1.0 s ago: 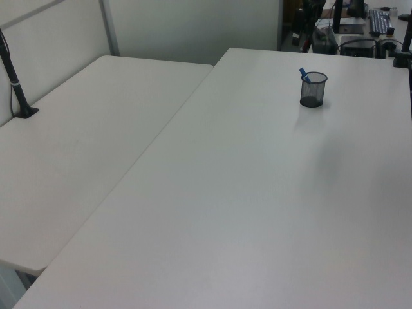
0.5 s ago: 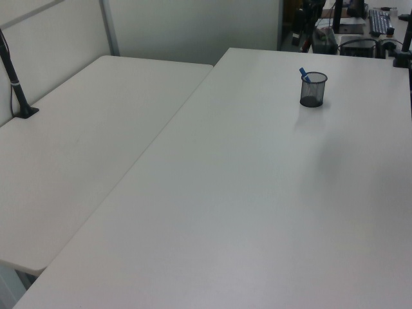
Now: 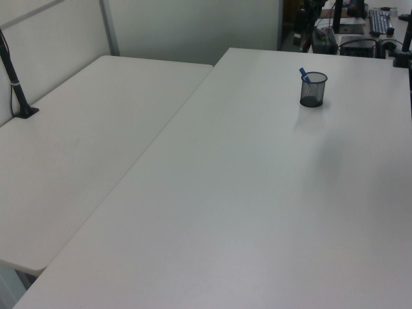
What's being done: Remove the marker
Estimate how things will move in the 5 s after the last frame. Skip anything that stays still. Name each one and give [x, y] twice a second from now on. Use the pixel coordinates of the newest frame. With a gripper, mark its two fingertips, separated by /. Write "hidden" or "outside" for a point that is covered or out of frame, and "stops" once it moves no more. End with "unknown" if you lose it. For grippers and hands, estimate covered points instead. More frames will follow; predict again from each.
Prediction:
blue and white marker: [310, 85] [310, 85] [310, 85] [310, 85] [310, 81] [313, 60] [317, 55] [312, 85] [303, 113] [290, 136] [285, 146]
gripper: [308, 34]/[297, 45] [323, 25]/[317, 40] [321, 50]/[312, 64] [310, 65]/[299, 77] [301, 73]/[298, 75] [303, 46]/[301, 47] [307, 33]/[304, 35] [294, 73]/[292, 75] [285, 105]/[284, 107] [272, 128]/[270, 131] [265, 140]/[263, 144]

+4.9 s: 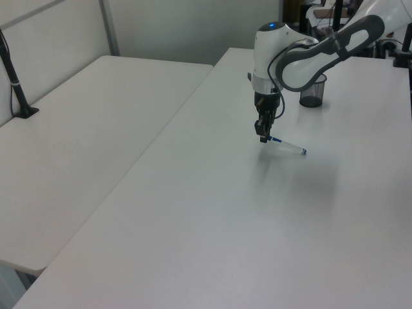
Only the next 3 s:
gripper: [266, 139]/[264, 141] [268, 138]/[261, 148] [268, 112]/[258, 125] [296, 58]/[284, 71] [321, 35]/[308, 47] [319, 40]/[308, 50] [315, 41]/[305, 51]

